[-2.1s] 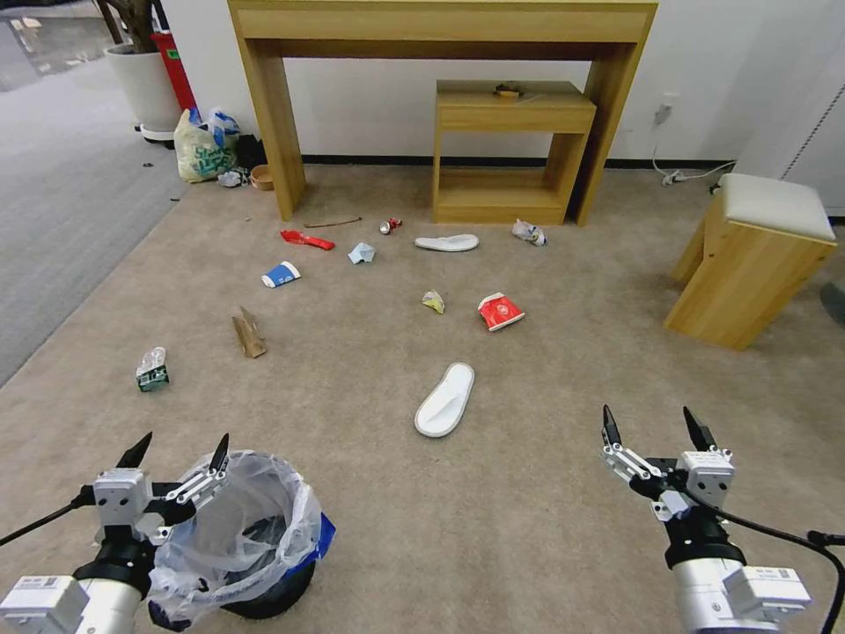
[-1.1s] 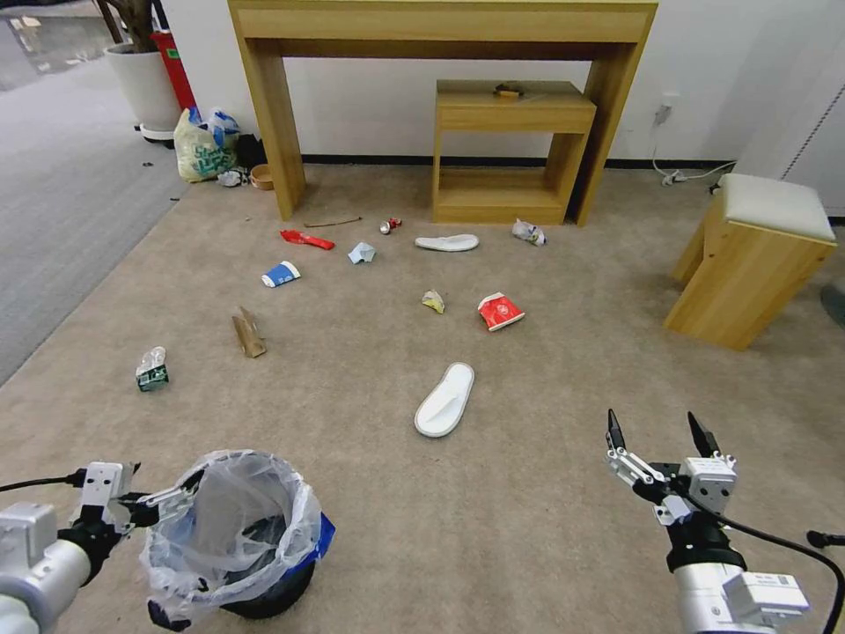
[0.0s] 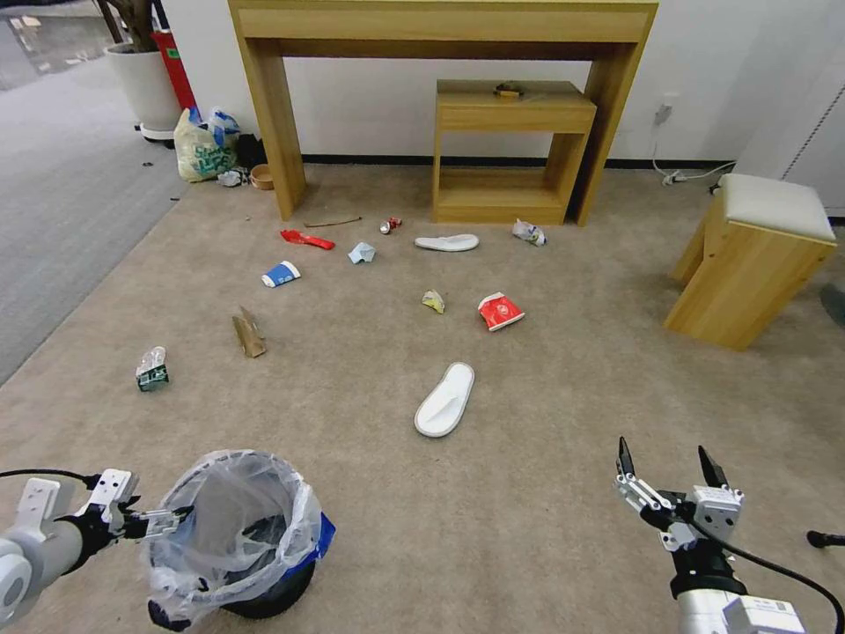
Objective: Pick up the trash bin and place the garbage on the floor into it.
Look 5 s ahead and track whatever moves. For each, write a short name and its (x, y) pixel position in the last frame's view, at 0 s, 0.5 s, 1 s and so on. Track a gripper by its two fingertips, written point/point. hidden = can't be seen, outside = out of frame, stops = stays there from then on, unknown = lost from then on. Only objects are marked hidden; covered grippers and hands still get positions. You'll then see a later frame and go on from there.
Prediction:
trash bin with plastic liner: (239, 536) (239, 536) (238, 537) (235, 537) (244, 517) (267, 484) (273, 495) (279, 506) stops
white slipper: (445, 400) (445, 400) (445, 400) (445, 400) (445, 400) (445, 401) (447, 407) (449, 414) (471, 424) (491, 427) (488, 427)
plastic bottle with green label: (152, 370) (152, 370) (152, 370) (152, 370) (152, 370) (151, 371) (149, 376) (147, 382) (164, 389) (182, 392) (180, 392)
robot's left gripper: (136, 504)/(192, 512) (143, 515)/(197, 522) (163, 518)/(200, 523) (176, 520)/(183, 521) (188, 493)/(188, 493) (208, 475)/(209, 474) (208, 481)/(208, 481) (214, 484)/(214, 484) (217, 484)/(217, 484) (223, 477)/(224, 477) (214, 483)/(215, 483)
robot's right gripper: (703, 450)/(623, 440) (702, 448)/(625, 436) (701, 451)/(624, 438) (700, 452)/(623, 440) (702, 446)/(625, 434) (705, 416)/(627, 404) (693, 404)/(616, 401) (695, 409)/(618, 404) (690, 410)/(613, 405) (670, 420)/(605, 412) (617, 417)/(567, 408)

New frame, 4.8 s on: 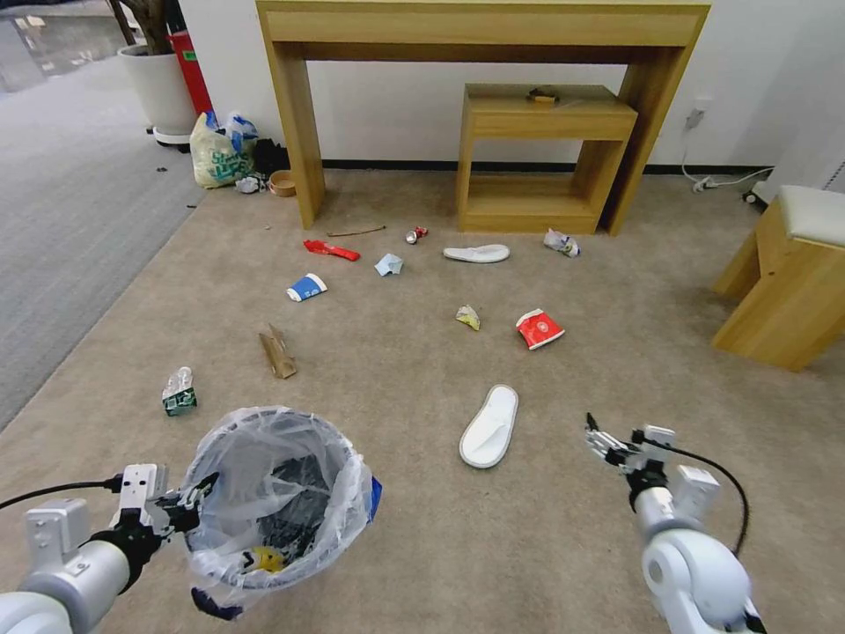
white slipper: (488, 427) (488, 427) (488, 427) (488, 427) (488, 427) (490, 426) (495, 424) (501, 423) stops
robot's right gripper: (644, 428)/(589, 415) (571, 408)/(526, 402) (520, 427)/(479, 423) (514, 432)/(480, 426) (507, 428)/(481, 421) (500, 434)/(487, 430) (501, 430)/(496, 428) (505, 391)/(500, 391) (508, 394)/(503, 394) (533, 425)/(506, 424) (533, 416)/(501, 415)

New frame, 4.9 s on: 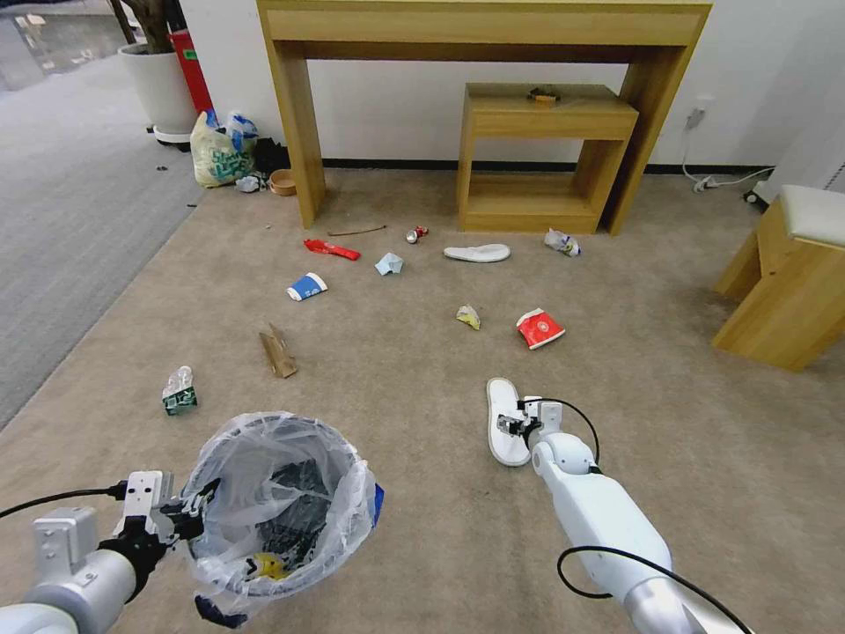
trash bin with plastic liner: (281, 511) (281, 514) (288, 520) (288, 519) (288, 518) (288, 509) (281, 503) (276, 493) (272, 481) (268, 471) (266, 471)
white slipper: (507, 423) (507, 423) (508, 423) (512, 416) (515, 409) (510, 352) (406, 266) (330, 298) (267, 360) (225, 420) (256, 457)
robot's left gripper: (217, 485)/(217, 484) (217, 486)/(218, 486) (224, 493)/(224, 493) (224, 493)/(224, 493) (224, 490)/(224, 490) (224, 481)/(225, 481) (219, 475)/(220, 475) (219, 470)/(219, 470) (214, 454)/(214, 453) stops
robot's right gripper: (535, 416)/(502, 415) (529, 427)/(503, 426) (521, 431)/(511, 430) (517, 430)/(515, 430) (519, 423)/(519, 423) (517, 358)/(517, 358) (427, 274)/(427, 274) (240, 352)/(240, 353) (228, 415)/(228, 415) (252, 420)/(243, 428) (281, 400)/(243, 431)

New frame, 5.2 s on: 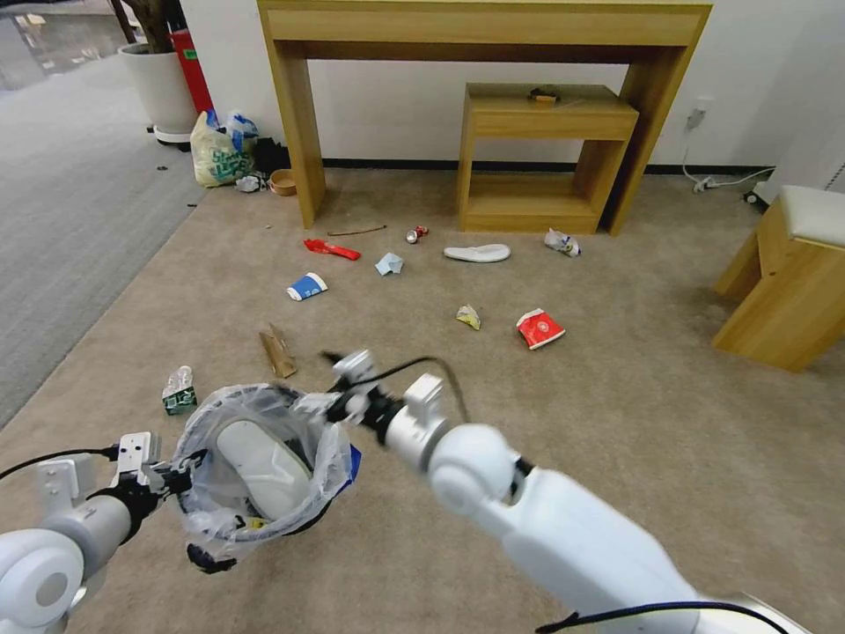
trash bin with plastic liner: (265, 472) (255, 495) (258, 498) (260, 501) (263, 504) (265, 506) (265, 504) (266, 500) (267, 494) (264, 493) (247, 491)
white slipper: (265, 469) (256, 491) (258, 493) (261, 495) (263, 497) (265, 499) (265, 496) (267, 492) (268, 486) (266, 486) (248, 483)
plastic bottle with green label: (180, 392) (180, 392) (211, 391) (242, 390) (276, 389) (326, 388) (377, 388) (396, 390) (393, 404) (391, 442) (391, 452)
robot's left gripper: (203, 456)/(203, 456) (195, 476)/(196, 476) (205, 476)/(205, 476) (200, 480)/(200, 480) (201, 483)/(202, 483) (204, 483)/(204, 483) (205, 480)/(205, 480) (205, 475)/(206, 475) (207, 468)/(207, 468) (206, 470)/(207, 470) (179, 468)/(179, 468)
robot's right gripper: (331, 350)/(282, 381) (443, 346)/(396, 362) (447, 346)/(399, 358) (449, 350)/(401, 362) (461, 355)/(412, 366) (468, 359)/(419, 370) (498, 354)/(450, 363) (533, 376)/(485, 383) (552, 383)/(503, 389) (546, 390)/(498, 396) (488, 406)/(448, 422)

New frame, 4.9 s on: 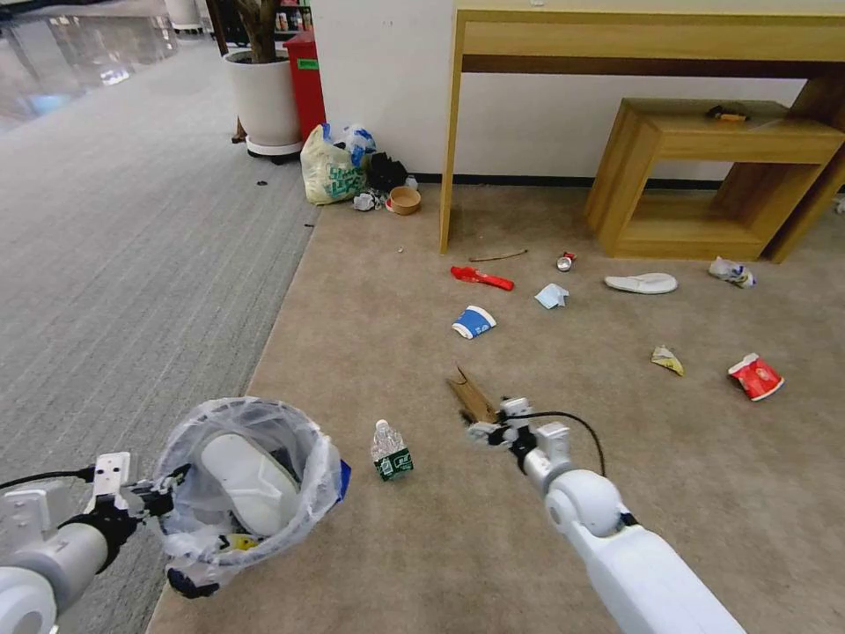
plastic bottle with green label: (391, 452) (391, 452) (391, 452) (389, 452) (386, 452) (385, 452) (365, 441) (312, 418) (258, 395) (220, 407) (230, 426)
robot's left gripper: (187, 469)/(187, 469) (172, 469)/(172, 468) (174, 470)/(174, 470) (175, 471)/(176, 471) (179, 469)/(179, 469) (181, 468)/(181, 467) (187, 465)/(187, 465) (188, 458)/(188, 458) (197, 456)/(197, 456) stops
robot's right gripper: (504, 398)/(461, 412) (428, 415)/(394, 437) (417, 431)/(384, 449) (409, 439)/(375, 456) (391, 444)/(368, 456) (384, 447)/(378, 450) (387, 442)/(387, 443) (392, 350)/(392, 350) (277, 314)/(277, 314) (216, 421)/(216, 421) (236, 428)/(221, 450)

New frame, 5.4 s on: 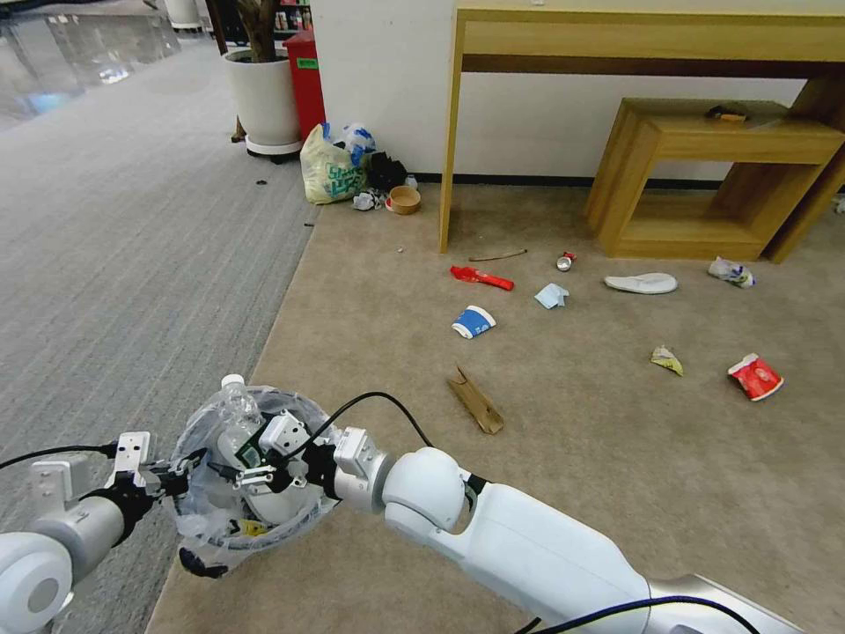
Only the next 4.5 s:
plastic bottle with green label: (246, 428) (276, 494) (287, 482) (287, 484) stops
robot's right gripper: (248, 418)/(212, 468) (256, 407)/(210, 467) (330, 343)/(281, 379) (460, 352)/(415, 366) (552, 393)/(502, 400) (585, 403)/(529, 406) (583, 403)/(528, 406) (576, 408)/(522, 411) (571, 413)/(518, 416) (524, 454)/(480, 468)

